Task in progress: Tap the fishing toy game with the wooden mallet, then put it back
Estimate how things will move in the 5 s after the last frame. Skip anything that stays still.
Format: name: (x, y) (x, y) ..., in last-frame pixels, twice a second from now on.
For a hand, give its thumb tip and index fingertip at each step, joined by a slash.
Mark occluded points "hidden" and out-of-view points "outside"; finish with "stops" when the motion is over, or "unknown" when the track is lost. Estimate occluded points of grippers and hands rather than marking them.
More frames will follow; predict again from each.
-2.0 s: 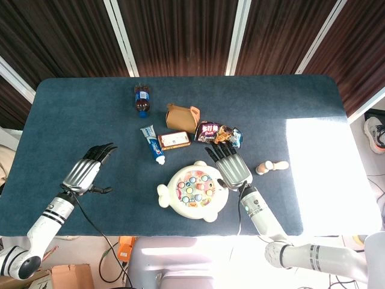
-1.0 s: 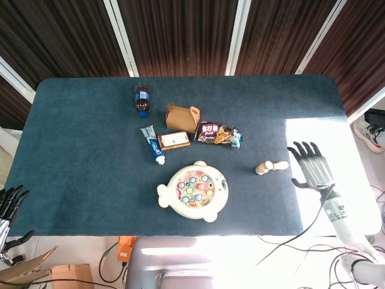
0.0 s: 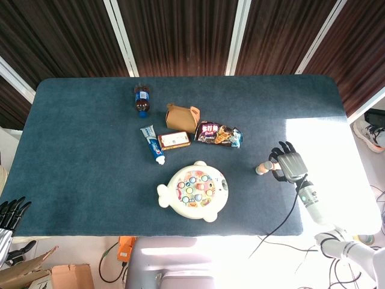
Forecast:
wooden toy mallet: (271, 167) (271, 167) (271, 167) (271, 167) (272, 168) (271, 168) (271, 167) (269, 166) (269, 163) (267, 159) (233, 168)
right robot hand: (273, 170)/(270, 160) (273, 170)/(270, 160) (272, 170)/(269, 161) (271, 171)/(269, 161) (270, 172)/(269, 163) (269, 172)/(268, 163) (269, 172)/(268, 162) (268, 170)/(268, 161) (266, 167)/(268, 159) (265, 163)/(266, 154) (232, 170)/(229, 161)

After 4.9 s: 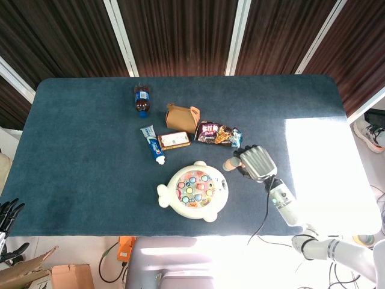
wooden toy mallet: (239, 164) (210, 183) (208, 187) (206, 190) (206, 189) (207, 184) (211, 178) (219, 174) (238, 170) (263, 168) (263, 172)
right robot hand: (238, 167)/(236, 157) (209, 184)/(201, 175) (207, 188)/(199, 180) (205, 191)/(197, 183) (205, 190)/(197, 182) (206, 185)/(197, 176) (210, 180)/(203, 170) (218, 176)/(212, 165) (237, 173)/(233, 161) (262, 173)/(259, 161) (261, 176)/(260, 164)

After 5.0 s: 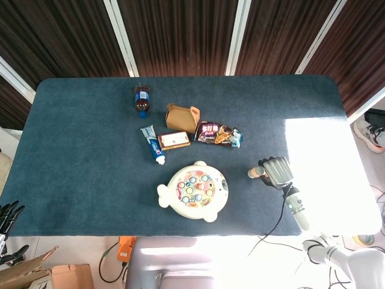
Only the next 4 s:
right robot hand: (261, 176)/(260, 164) (262, 177)/(260, 165) (263, 176)/(260, 165) (263, 177)/(259, 165) (265, 178)/(260, 166) (268, 181)/(262, 168) (272, 182)/(266, 169) (275, 182)/(267, 163) (303, 205)/(302, 176)

